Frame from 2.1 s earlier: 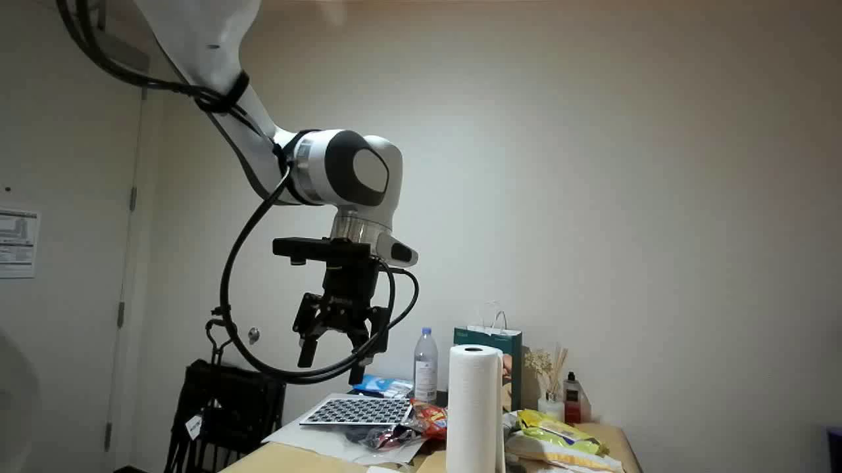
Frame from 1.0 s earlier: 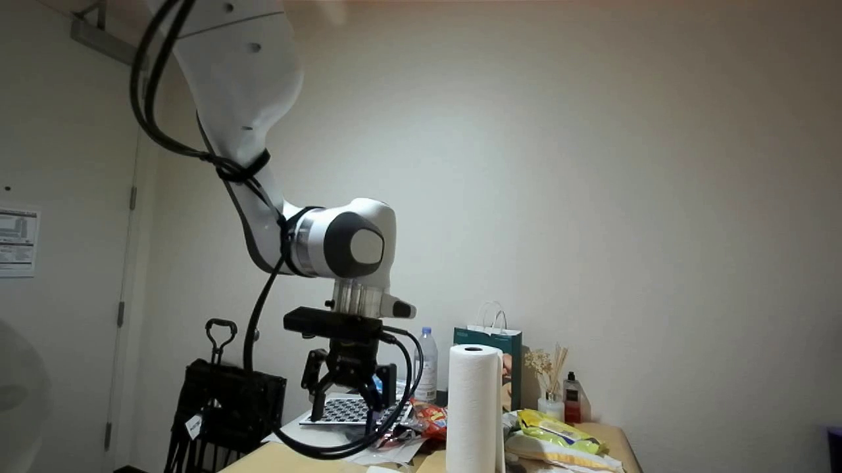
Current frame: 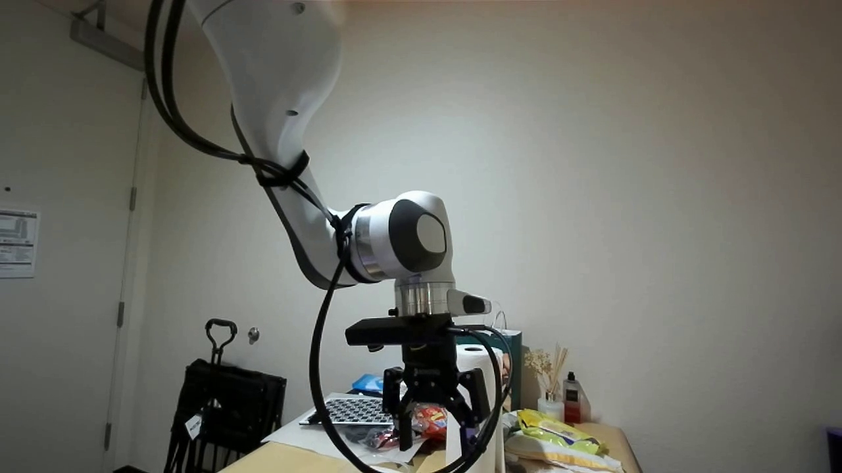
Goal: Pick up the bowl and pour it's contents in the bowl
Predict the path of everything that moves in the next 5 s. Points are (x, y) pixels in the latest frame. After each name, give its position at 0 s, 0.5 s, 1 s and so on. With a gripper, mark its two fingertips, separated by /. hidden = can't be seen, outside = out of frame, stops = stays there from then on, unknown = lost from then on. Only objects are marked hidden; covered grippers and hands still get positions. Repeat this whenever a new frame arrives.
gripper: (467, 458)/(410, 449) outside/(406, 466) outside outside outside outside outside outside outside outside outside

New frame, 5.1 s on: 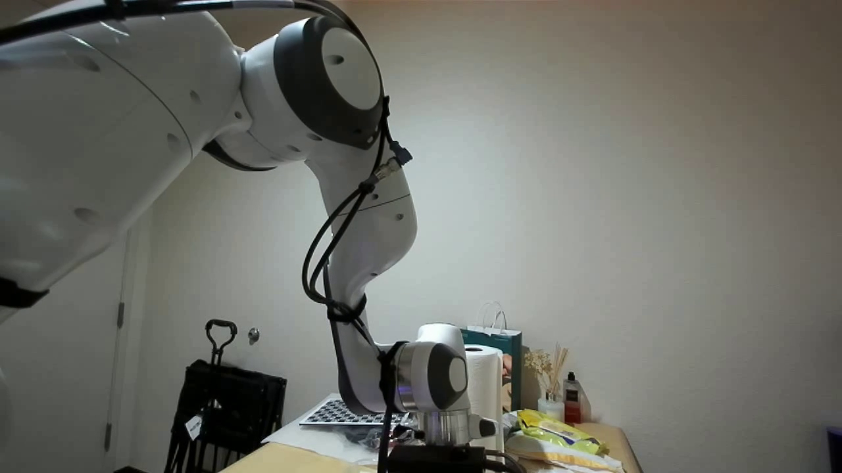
clear plastic container: hidden hidden hidden hidden hidden hidden hidden (444, 449) (442, 420) (433, 413) (420, 405)
small red food pieces: hidden hidden hidden hidden hidden hidden hidden (432, 445) (430, 421) (419, 416) (404, 414)
gripper: outside outside outside outside outside outside outside outside (483, 425)/(476, 427) (471, 426)/(465, 428) (463, 401)/(456, 404)

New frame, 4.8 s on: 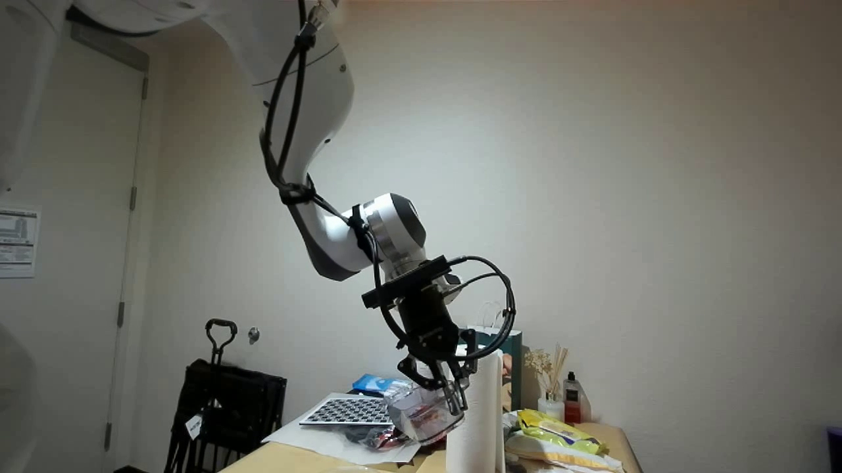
clear plastic container: (425, 410) (413, 397) (401, 384) (391, 374) (391, 378) (392, 383) (394, 387) (398, 392) (405, 391) (413, 381) (415, 364)
small red food pieces: (410, 417) (395, 410) (380, 403) (368, 400) (369, 409) (369, 418) (372, 425) (377, 430) (385, 429) (392, 420) (394, 404)
gripper: (467, 410)/(460, 413) (463, 401)/(456, 404) (448, 386)/(442, 390) (438, 342)/(432, 346) (439, 337)/(433, 341) (437, 322)/(434, 326) (442, 327)/(440, 331) (441, 332)/(439, 337) (446, 329)/(445, 334) (444, 319)/(444, 324) (446, 312)/(445, 317)

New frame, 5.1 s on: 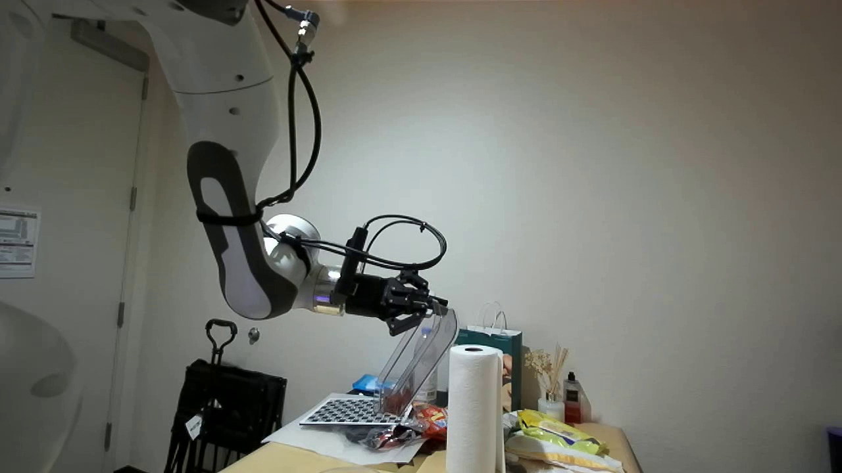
clear plastic container: (416, 360) (417, 340) (396, 325) (385, 320) (391, 331) (389, 332) (374, 323) (352, 323) (335, 338) (319, 353) (312, 366)
small red food pieces: (395, 399) (397, 378) (379, 364) (370, 361) (375, 373) (375, 374) (362, 373) (351, 373) hidden hidden hidden
gripper: (447, 303)/(447, 308) (448, 280)/(448, 285) (425, 266)/(425, 270) (405, 258)/(405, 263) (416, 269)/(417, 274) (414, 271)/(414, 276) (393, 256)/(394, 261) (334, 232)/(337, 237) (315, 241)/(318, 247) (319, 261)/(320, 267) (338, 293)/(337, 298)

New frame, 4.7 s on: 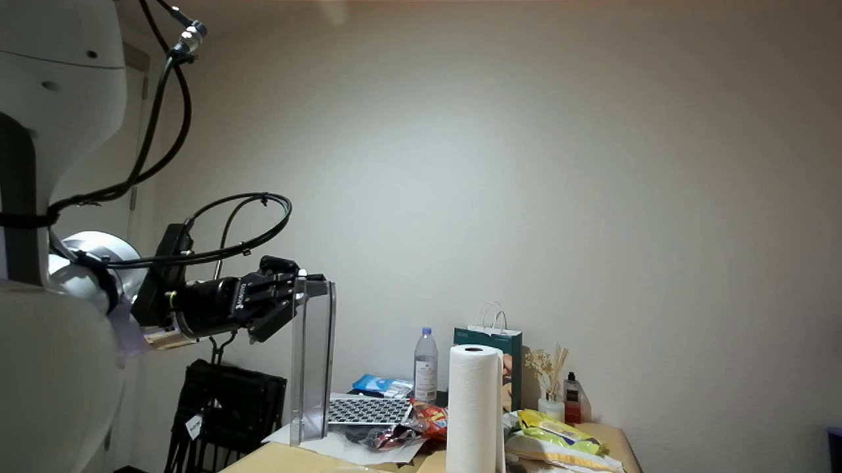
clear plastic container: (312, 361) (313, 370) (331, 378) (321, 401) (320, 417) (335, 421) (350, 426) (375, 424) (402, 384) (395, 425) (390, 445)
gripper: (326, 277)/(326, 283) (348, 291)/(347, 296) (352, 282)/(348, 298) (351, 283)/(343, 311) (358, 309)/(346, 351) (367, 330)/(361, 351) (368, 347)/(366, 353) (392, 353)/(390, 359) (401, 302)/(400, 309) (398, 355)/(397, 362) (394, 393)/(392, 400)

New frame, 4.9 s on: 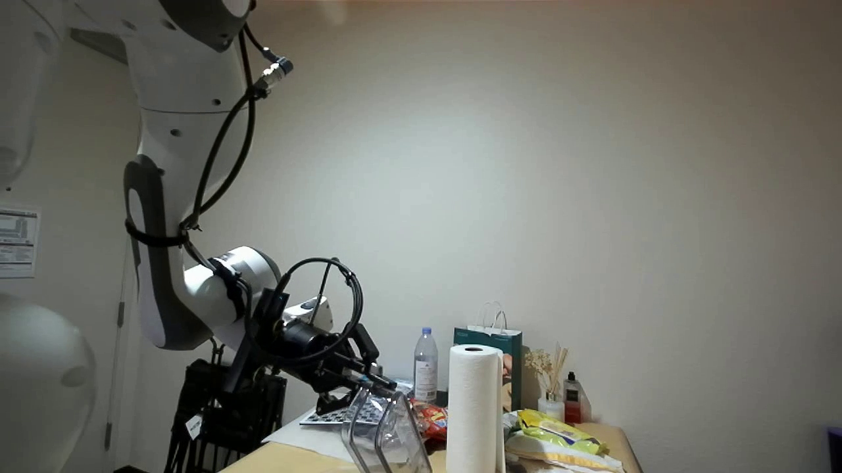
clear plastic container: (388, 444) (405, 443) (460, 364) (478, 396) (495, 429) (473, 463) (432, 467) (416, 468) hidden hidden hidden
gripper: (395, 383)/(393, 390) (406, 386)/(404, 393) (446, 305)/(446, 312) (464, 304)/(464, 312) (489, 373)/(488, 379) (481, 440)/(478, 444) (430, 439)/(427, 441) (419, 455)/(416, 456) outside outside outside

